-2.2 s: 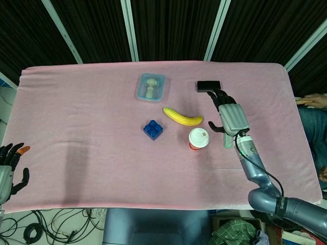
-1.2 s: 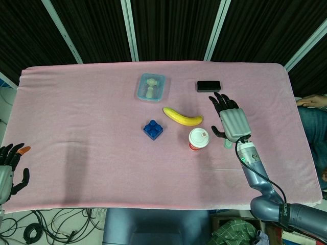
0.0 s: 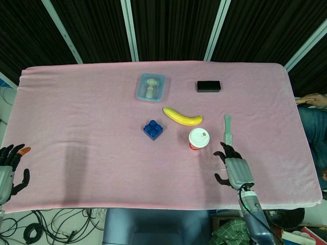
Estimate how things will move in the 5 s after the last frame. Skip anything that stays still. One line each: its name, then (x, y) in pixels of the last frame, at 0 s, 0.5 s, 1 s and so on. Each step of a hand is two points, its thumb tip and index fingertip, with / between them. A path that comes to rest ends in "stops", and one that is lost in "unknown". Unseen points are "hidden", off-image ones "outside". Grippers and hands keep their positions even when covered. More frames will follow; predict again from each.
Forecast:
clear plastic straw: (222, 169) (222, 169) (222, 169) (222, 169) (222, 171) (222, 172) (222, 171) (228, 150) (226, 130) (220, 114) (216, 111)
right robot hand: (216, 174)/(214, 154) (208, 174)/(207, 162) (209, 173)/(209, 165) (209, 173)/(211, 167) (209, 172)/(211, 168) (209, 172)/(211, 168) (208, 171)/(210, 167) (222, 152)/(225, 148) (223, 131)/(226, 127) (220, 112)/(224, 108) (216, 107)/(218, 104)

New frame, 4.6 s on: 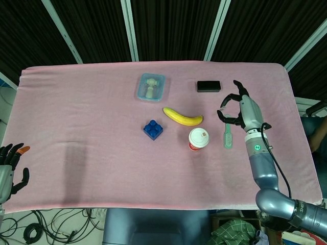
clear plastic straw: (219, 113) (215, 110) (210, 116) (207, 122) (209, 126) (212, 126) (211, 125) (211, 126) (210, 126) (208, 129) (206, 133)
right robot hand: (218, 111)/(221, 107) (215, 107)/(218, 103) (210, 113)/(212, 109) (207, 119)/(209, 115) (209, 122)/(211, 118) (212, 121)/(214, 117) (212, 121)/(214, 117) (211, 121)/(213, 118) (210, 122)/(212, 119) (209, 125)/(210, 122) (207, 130)/(209, 126)

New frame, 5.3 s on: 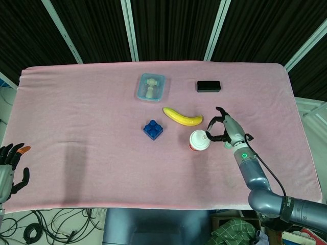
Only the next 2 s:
right robot hand: (206, 132)/(208, 129) (209, 134)/(214, 109) (227, 133)/(233, 102) (251, 146)/(256, 112) (267, 176)/(270, 144)

